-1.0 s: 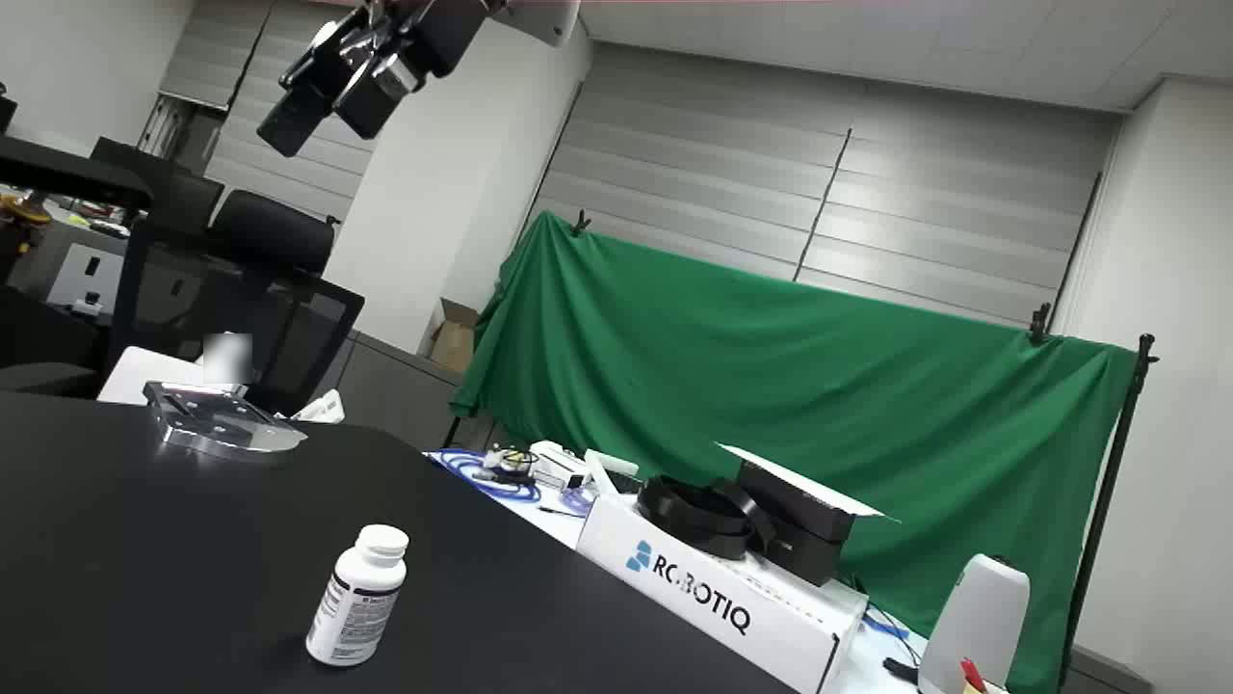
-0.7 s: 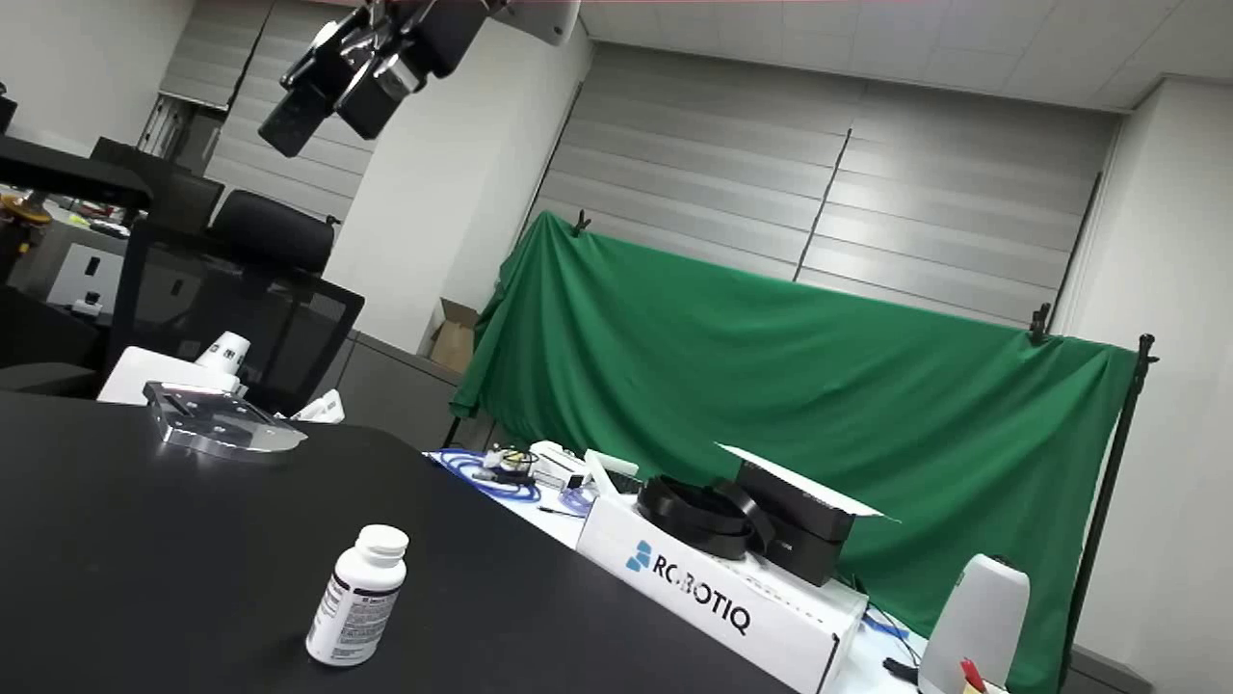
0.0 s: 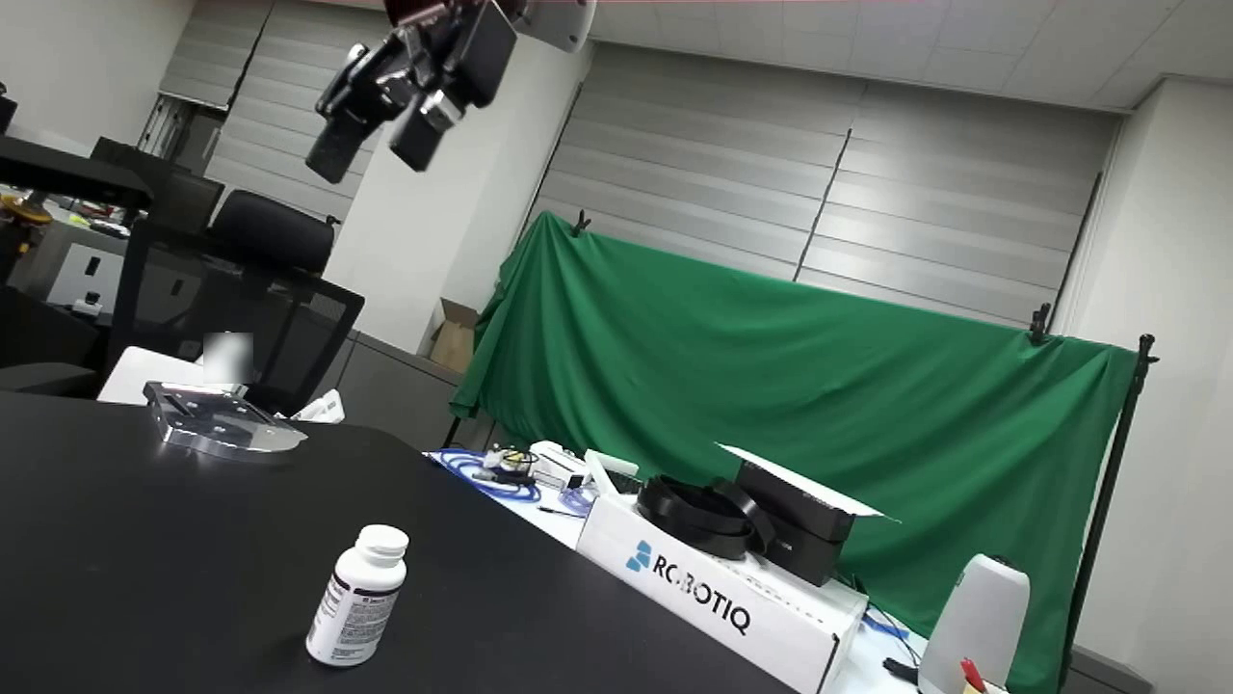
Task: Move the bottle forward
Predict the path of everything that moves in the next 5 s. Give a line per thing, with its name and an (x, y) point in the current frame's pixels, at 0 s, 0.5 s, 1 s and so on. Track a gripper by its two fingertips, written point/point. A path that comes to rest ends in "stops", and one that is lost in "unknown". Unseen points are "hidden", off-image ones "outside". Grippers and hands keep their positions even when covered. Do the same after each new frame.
white pill bottle: (358, 598) (358, 598) (358, 598) (358, 598) (358, 598) (358, 598) (358, 598) (426, 602) (540, 616) (623, 619) (667, 634)
black two-finger gripper: (322, 173)/(407, 162) (455, 308)/(550, 324) (430, 414)/(514, 449) (394, 421)/(471, 458) (372, 453)/(449, 492) (355, 499)/(432, 543) (353, 537)/(411, 575) (431, 544)/(472, 568) (542, 557)/(578, 579) (622, 566)/(656, 588) (665, 580)/(699, 605)

